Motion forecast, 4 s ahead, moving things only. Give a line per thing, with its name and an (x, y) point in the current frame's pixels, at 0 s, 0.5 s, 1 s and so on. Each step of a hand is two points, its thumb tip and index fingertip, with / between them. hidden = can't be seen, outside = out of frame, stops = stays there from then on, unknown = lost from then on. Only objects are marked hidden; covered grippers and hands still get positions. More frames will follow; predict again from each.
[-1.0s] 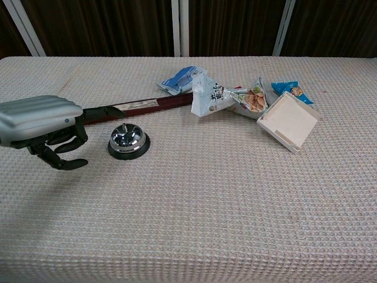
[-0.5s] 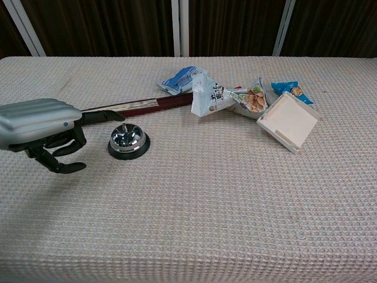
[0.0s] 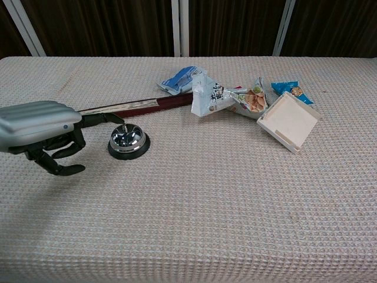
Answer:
robot hand: (84, 168)/(124, 122) (85, 169)/(124, 123) (87, 163)/(124, 115) (81, 174)/(123, 127) (79, 176)/(121, 129) (86, 165)/(125, 117) (87, 170)/(127, 125) (84, 173)/(125, 126) outside

